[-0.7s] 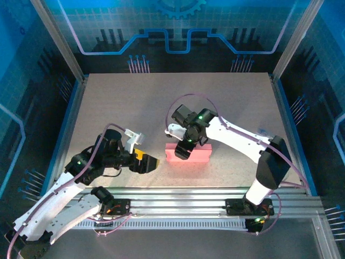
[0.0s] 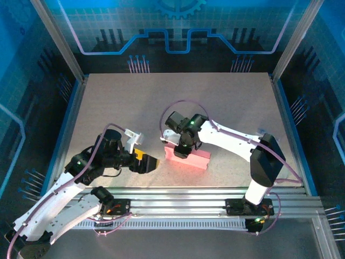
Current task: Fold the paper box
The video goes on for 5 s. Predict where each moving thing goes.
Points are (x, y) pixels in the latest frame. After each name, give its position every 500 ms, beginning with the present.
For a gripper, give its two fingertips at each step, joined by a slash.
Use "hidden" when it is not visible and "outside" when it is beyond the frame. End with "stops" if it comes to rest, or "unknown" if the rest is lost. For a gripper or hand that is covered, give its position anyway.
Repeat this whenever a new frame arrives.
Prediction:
pink paper box: (188, 154) (186, 150) (184, 147) (183, 144) stops
robot's left gripper: (146, 155)/(159, 162) (144, 154)/(156, 162) (132, 147)/(147, 154) (131, 147)/(147, 153) (131, 147)/(147, 153) (132, 147)/(148, 153) (130, 145)/(148, 148) (121, 134)/(141, 136) (109, 129)/(129, 128) (105, 125)/(124, 123) (109, 122)/(127, 121)
robot's right gripper: (180, 154)/(183, 147) (182, 147)/(185, 142) (182, 139)/(184, 134) (175, 142)/(177, 134) (171, 153)/(175, 140) (172, 153)/(184, 139) (191, 141)/(209, 131) (208, 134)/(227, 129) (217, 123)/(236, 121) (223, 122)/(243, 121) (224, 123)/(243, 121)

